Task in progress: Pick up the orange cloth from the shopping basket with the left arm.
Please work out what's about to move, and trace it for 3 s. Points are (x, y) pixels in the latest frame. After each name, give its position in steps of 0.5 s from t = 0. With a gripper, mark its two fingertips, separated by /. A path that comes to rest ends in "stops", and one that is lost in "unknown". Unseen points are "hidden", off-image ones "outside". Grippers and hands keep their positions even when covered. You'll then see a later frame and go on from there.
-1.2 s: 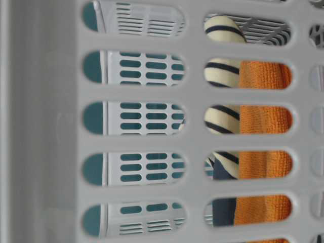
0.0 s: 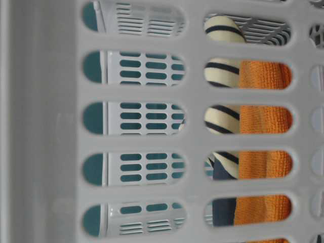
orange cloth: (265, 151) (265, 151) (265, 151) (267, 150) (170, 136) hidden hidden
black robot gripper: outside (166, 158)/(162, 146) (274, 156)/(267, 145) (298, 152)/(295, 146) (197, 137)/(195, 132) outside outside

